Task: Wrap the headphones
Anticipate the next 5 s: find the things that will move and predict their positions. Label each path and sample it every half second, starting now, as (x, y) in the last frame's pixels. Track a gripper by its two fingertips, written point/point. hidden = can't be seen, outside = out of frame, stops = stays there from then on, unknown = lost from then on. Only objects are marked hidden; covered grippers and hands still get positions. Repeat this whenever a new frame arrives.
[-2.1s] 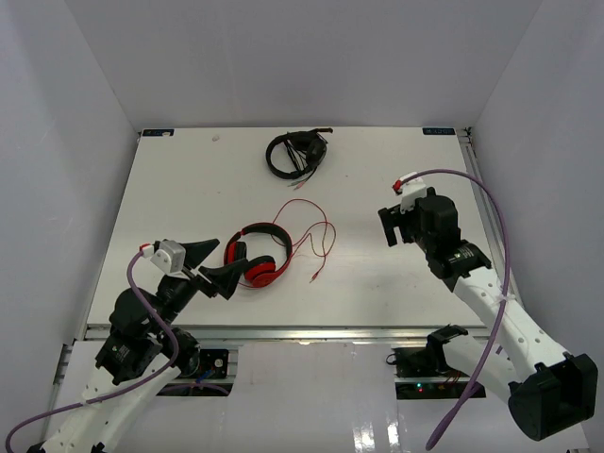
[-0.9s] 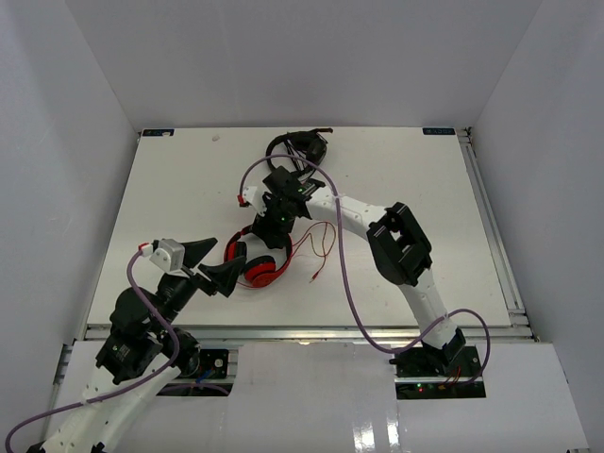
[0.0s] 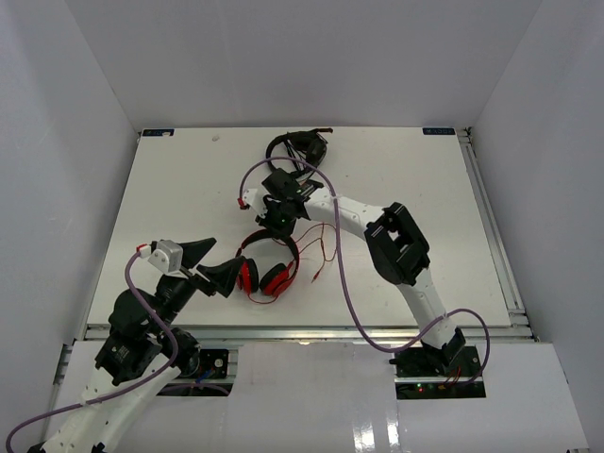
red headphones: (267, 264) (290, 221) (386, 176) (411, 150) (408, 142) (412, 134) stops
red headphone cable: (307, 243) (305, 239) (311, 226) (324, 217) stops
robot's left gripper: (216, 238)/(243, 254) (227, 239)/(253, 256) (268, 241)/(289, 259) (298, 243)/(312, 266) (350, 219)/(361, 247) (364, 237)/(371, 260) (332, 206)/(352, 225) (348, 234)/(355, 260) (359, 249)/(363, 271) (336, 221)/(349, 242) (350, 241)/(356, 264)
robot's right gripper: (274, 238)/(275, 235) (315, 189)/(317, 186) (431, 165)/(435, 165) (442, 147)/(446, 147) (436, 136)/(439, 137) (441, 124)/(445, 124) stops

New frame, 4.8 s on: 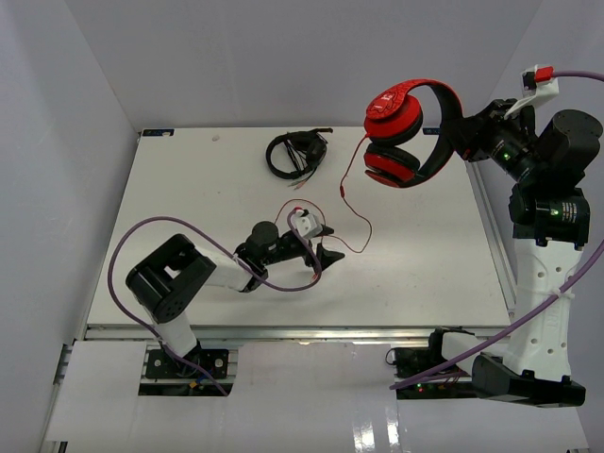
red headphones: (412, 133) (411, 134) (410, 134) (409, 135) (408, 136) (409, 143) (402, 161) (388, 194) (373, 241) (365, 276) (364, 289)
red headphone cable: (326, 213) (326, 213) (326, 213) (324, 216) (323, 217) (320, 218) (315, 227) (313, 238) (315, 250) (306, 247) (294, 241)
robot's left gripper: (335, 232)/(345, 255) (361, 247)/(364, 270) (342, 229)/(356, 250) (333, 230)/(344, 255) (379, 262)/(377, 284) (359, 277)/(359, 277) (358, 283)/(358, 283) (342, 302)/(342, 302) (329, 261)/(329, 261) (288, 185)/(288, 185) (274, 179)/(274, 179)
robot's right gripper: (441, 122)/(445, 121) (438, 123)/(442, 122) (438, 123)/(442, 122) (438, 123)/(441, 123) (436, 126)/(439, 125) (443, 127)/(447, 127) (433, 156)/(436, 157) (423, 183)/(427, 182) (395, 211)/(398, 208) (370, 237)/(372, 233) (364, 249)/(365, 245)

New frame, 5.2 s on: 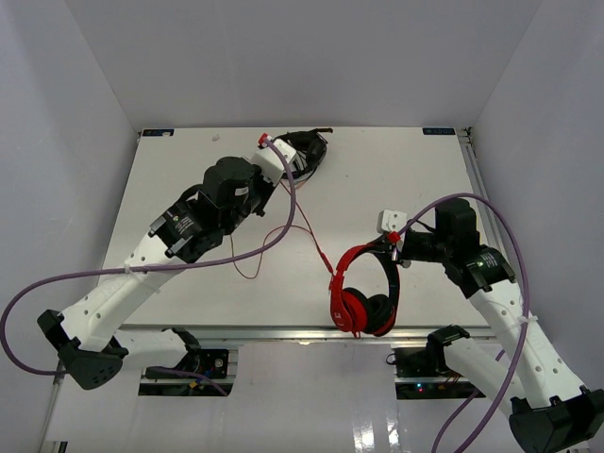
red headphones: (364, 291) (365, 286) (360, 259) (358, 227) (360, 224) (368, 237) (364, 222) (373, 191) (392, 166) (400, 169) (395, 167)
red headphone cable: (291, 241) (284, 244) (282, 246) (285, 243) (284, 243) (286, 254) (286, 256) (290, 239) (300, 219) (313, 227) (322, 237)
robot's left gripper: (267, 180)/(267, 180) (256, 194)/(256, 194) (285, 222)/(285, 222) (297, 226)/(297, 226) (287, 225)/(287, 225) (276, 220)/(276, 220) (286, 235)/(286, 235) (301, 254)/(301, 254) (306, 252)/(306, 252) (332, 282)/(332, 282) (359, 291)/(359, 291)
robot's right gripper: (364, 249)/(365, 245) (366, 245)/(366, 241) (362, 216)/(363, 213) (369, 189)/(371, 186) (378, 182)/(380, 179) (379, 195)/(380, 190) (374, 185)/(376, 182) (399, 157)/(402, 156) (423, 175)/(427, 176) (431, 180)/(435, 182) (423, 182)/(426, 184)

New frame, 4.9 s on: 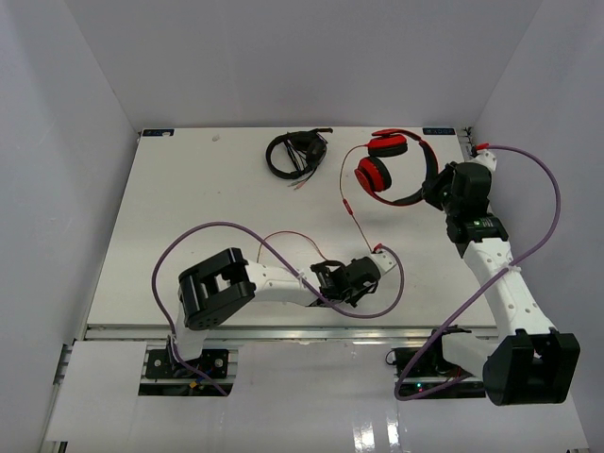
red headphones: (395, 167) (390, 164) (393, 159) (402, 164) (395, 176) (388, 185) (384, 189) (372, 200) (368, 212) (361, 227) (355, 258)
red headphone cable: (322, 236) (327, 241) (327, 241) (328, 251) (324, 258) (321, 262) (318, 264) (319, 267) (319, 265) (316, 265) (313, 261)
robot's left gripper: (357, 290)/(357, 290) (375, 302)/(375, 302) (379, 302)/(379, 302) (382, 313)/(382, 313) (370, 331)/(370, 331) (361, 324)/(361, 324) (355, 312)/(355, 312) (359, 299)/(359, 299) (363, 273)/(363, 273) (363, 263)/(363, 263) (347, 218)/(347, 218)
robot's right gripper: (424, 182)/(427, 184) (413, 182)/(415, 185) (413, 178)/(415, 180) (429, 176)/(432, 179) (431, 186)/(435, 189) (420, 189)/(424, 190) (415, 188)/(420, 188) (404, 190)/(408, 190) (397, 198)/(402, 196) (387, 205)/(390, 202) (368, 223)/(371, 219)

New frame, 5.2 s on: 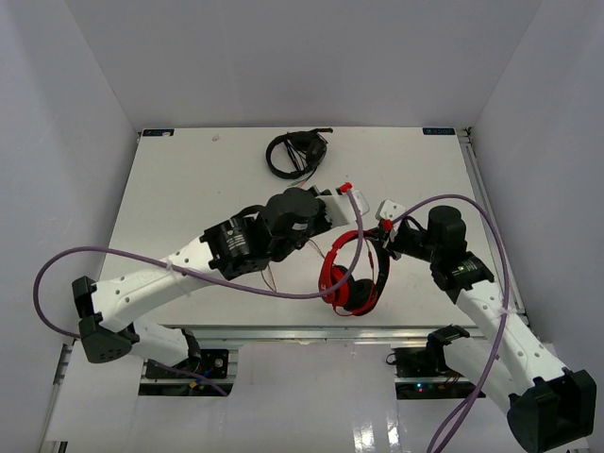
red headphones: (353, 273) (353, 277) (355, 276) (356, 273) (358, 264) (359, 254) (359, 220) (360, 191) (362, 179) stops
red headphone cable: (311, 260) (308, 259) (301, 260) (296, 260) (296, 259) (296, 255) (302, 244) (310, 238) (317, 242) stops
robot's left gripper: (319, 202)/(319, 202) (288, 210)/(288, 210) (274, 217)/(274, 217) (266, 222)/(266, 222) (270, 231)/(270, 231) (285, 236)/(285, 236) (297, 234)/(297, 234) (320, 239)/(324, 242) (312, 257)/(318, 262) (294, 252)/(306, 263) (294, 246)/(309, 259)
robot's right gripper: (363, 235)/(365, 231) (360, 236)/(361, 232) (361, 234)/(362, 230) (363, 232)/(364, 228) (365, 226)/(367, 222) (366, 214)/(367, 211) (367, 204)/(368, 202) (375, 174)/(377, 173) (379, 164)/(382, 164) stops

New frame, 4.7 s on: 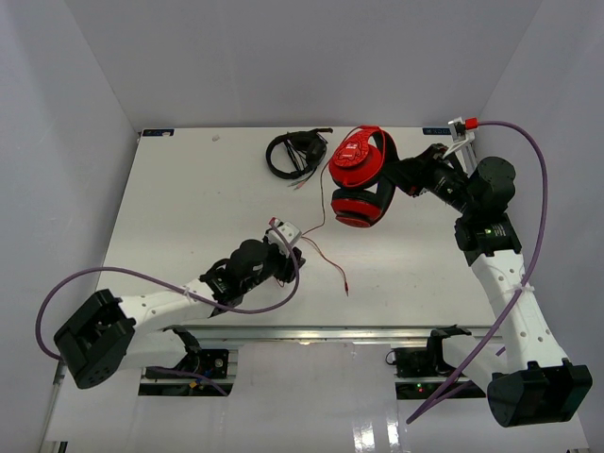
red headphones: (363, 176) (363, 176) (363, 176) (364, 169) (378, 148) (369, 172) (356, 200) (349, 227) (343, 251) (345, 241) (345, 231)
red headphone cable: (315, 235) (318, 239) (322, 239) (329, 239) (345, 238) (344, 236) (337, 237) (327, 234) (318, 231) (316, 227) (311, 228)
robot's left gripper: (291, 248)/(305, 260) (292, 251)/(309, 263) (292, 273)/(308, 285) (312, 290)/(312, 290) (336, 299)/(336, 299) (342, 279)/(342, 279) (356, 255)/(356, 255) (331, 200)/(331, 200) (302, 202)/(302, 202) (294, 213)/(294, 213) (302, 229)/(302, 229)
robot's right gripper: (379, 165)/(382, 164) (380, 164)/(382, 164) (380, 165)/(382, 165) (381, 164)/(383, 164) (405, 153)/(408, 155) (411, 172)/(415, 173) (388, 182)/(392, 182) (371, 202)/(374, 199) (360, 218)/(363, 214) (363, 212)/(366, 210) (363, 206)/(366, 203)

